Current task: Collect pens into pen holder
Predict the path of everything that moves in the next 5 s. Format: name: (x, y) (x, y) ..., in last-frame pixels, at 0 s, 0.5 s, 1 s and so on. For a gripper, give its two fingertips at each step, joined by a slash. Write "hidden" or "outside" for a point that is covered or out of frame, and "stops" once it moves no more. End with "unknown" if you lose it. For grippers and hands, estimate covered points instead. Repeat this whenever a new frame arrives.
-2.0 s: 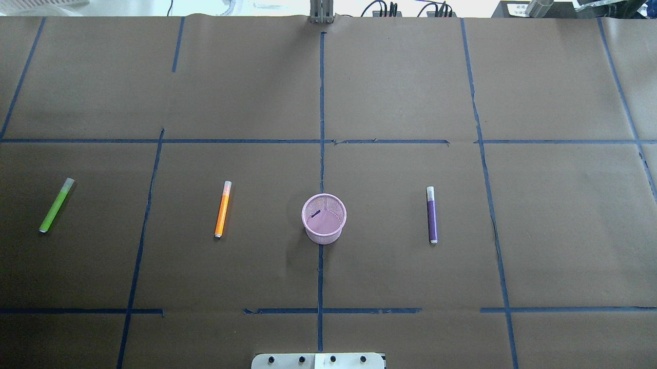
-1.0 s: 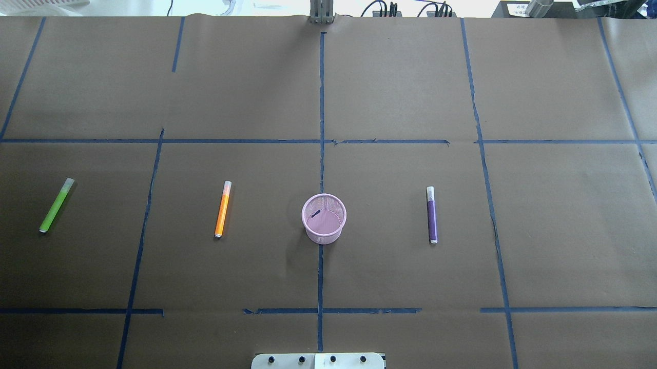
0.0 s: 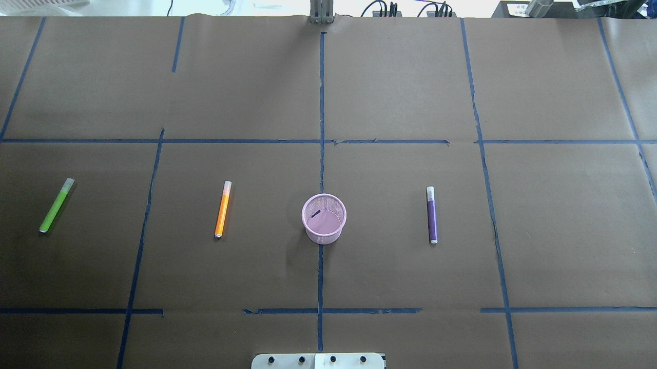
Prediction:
robot's left gripper: outside outside/(3, 159) (43, 171)/(74, 183) (48, 178)/(78, 191) (47, 182)/(78, 194) (48, 184)/(79, 196) stops

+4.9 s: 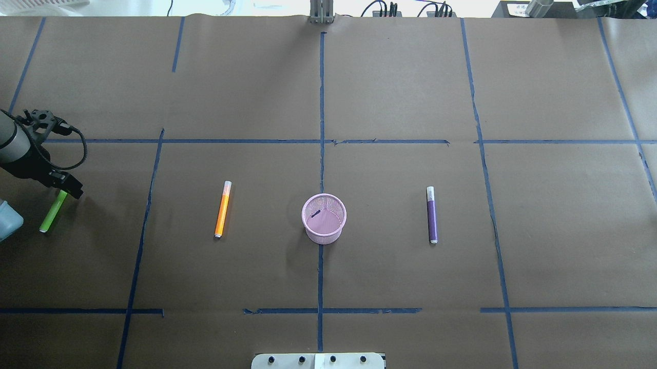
green highlighter: (56, 206) (57, 206) (59, 207) (85, 185) (125, 149) (165, 114) (237, 118) (294, 142) (316, 173) (326, 199) (324, 215)
robot's left gripper: (52, 184)/(80, 195) (60, 186)/(79, 194) (68, 189)/(73, 191) (71, 183)/(76, 185) (84, 146)/(90, 148) (150, 85)/(156, 88) (243, 89)/(250, 91) (308, 130)/(315, 132) (326, 152)/(333, 155) (326, 184)/(332, 186) (327, 196)/(333, 199)

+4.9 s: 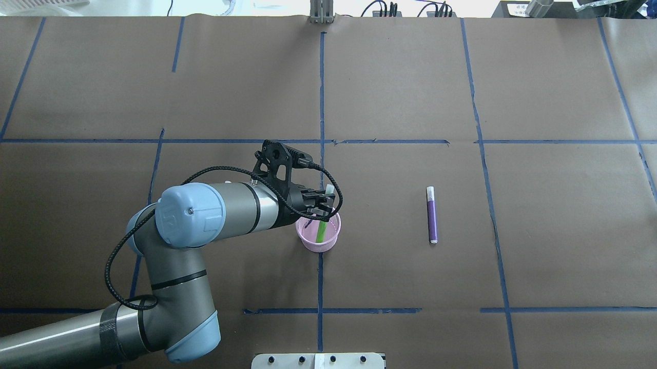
robot's left gripper: (327, 195)/(333, 198) (320, 191)/(339, 200) (309, 177)/(345, 192) (280, 151)/(317, 163) (245, 145)/(282, 153) (232, 148)/(270, 155) (222, 143)/(260, 150) (199, 152)/(237, 161) (202, 179)/(239, 189) (202, 186)/(238, 196) (205, 185)/(239, 194)
robot's right gripper: outside outside outside outside outside outside outside outside (650, 140)/(656, 138) (569, 118)/(575, 117) (475, 123)/(482, 122)

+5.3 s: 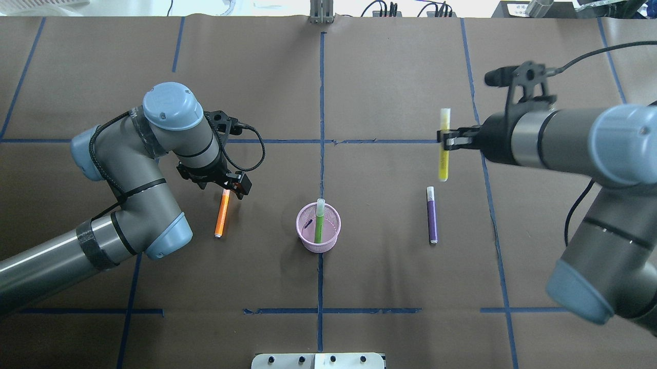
yellow highlighter: (445, 145) (393, 177) (355, 205) (332, 202) (321, 181) (316, 194) (313, 217) (315, 224) stops
robot's left gripper: (207, 187)/(241, 196) (209, 191)/(243, 200) (210, 192)/(245, 201) (211, 192)/(245, 201) (211, 192)/(246, 201) (212, 192)/(246, 200) (212, 192)/(246, 200) (212, 192)/(246, 200) (211, 192)/(246, 201) (215, 194)/(242, 201) (226, 198)/(232, 200)
robot's right gripper: (439, 136)/(446, 135) (388, 170)/(395, 168) (349, 198)/(357, 196) (321, 188)/(330, 186) (317, 172)/(325, 171) (310, 189)/(319, 187) (310, 212)/(318, 210) (300, 214)/(330, 207) (303, 190)/(346, 183) (336, 157)/(377, 151) (370, 136)/(411, 130)

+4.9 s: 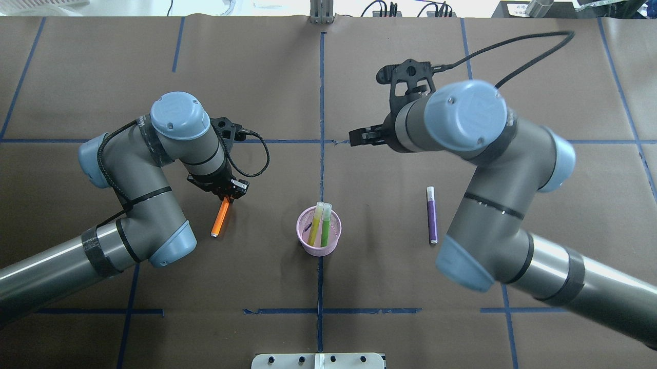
orange highlighter: (223, 209) (222, 193) (228, 158) (252, 132) (277, 142) (302, 152) (312, 167) (311, 185) (310, 203) (312, 213) (316, 224)
robot's left gripper: (225, 198)/(233, 200) (224, 185)/(231, 186) (228, 141)/(235, 143) (255, 104)/(262, 106) (297, 100)/(306, 101) (319, 126)/(327, 127) (306, 154)/(313, 156) (308, 169)/(315, 171) (309, 190)/(316, 191) (309, 196)/(317, 198) (296, 192)/(332, 201)
robot's right gripper: (362, 139)/(403, 133) (409, 137)/(449, 131) (428, 153)/(467, 147) (430, 172)/(468, 166) (417, 189)/(456, 187) (419, 198)/(457, 197) (415, 204)/(453, 204) (415, 208)/(452, 208) stops

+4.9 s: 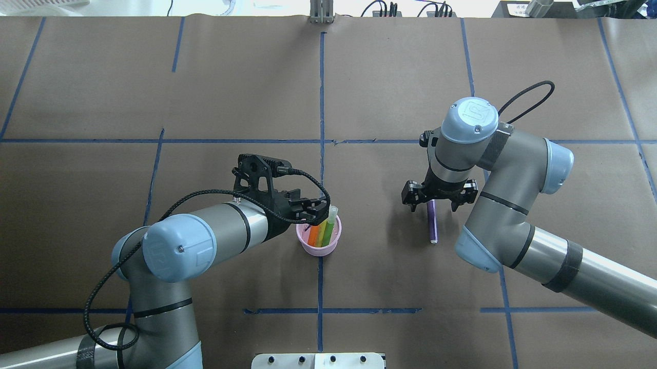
purple marker: (432, 215) (432, 215) (432, 215) (432, 215) (429, 211) (424, 198) (414, 176) (396, 156) (372, 142) (344, 145) (320, 176)
robot's left gripper: (298, 192)/(331, 201) (288, 182)/(326, 191) (269, 174)/(308, 182) (263, 169)/(302, 176) (252, 159)/(291, 165) (206, 143)/(244, 149) (113, 127)/(151, 138) (5, 109)/(42, 124) outside outside outside
robot's right gripper: (412, 209)/(449, 208) (410, 208)/(447, 207) (410, 207)/(446, 206) (417, 208)/(439, 208) (424, 204)/(431, 204) (419, 191)/(426, 191) (410, 169)/(417, 169) (396, 143)/(403, 143) (365, 135)/(373, 134) (333, 138)/(341, 137) (304, 168)/(312, 166)

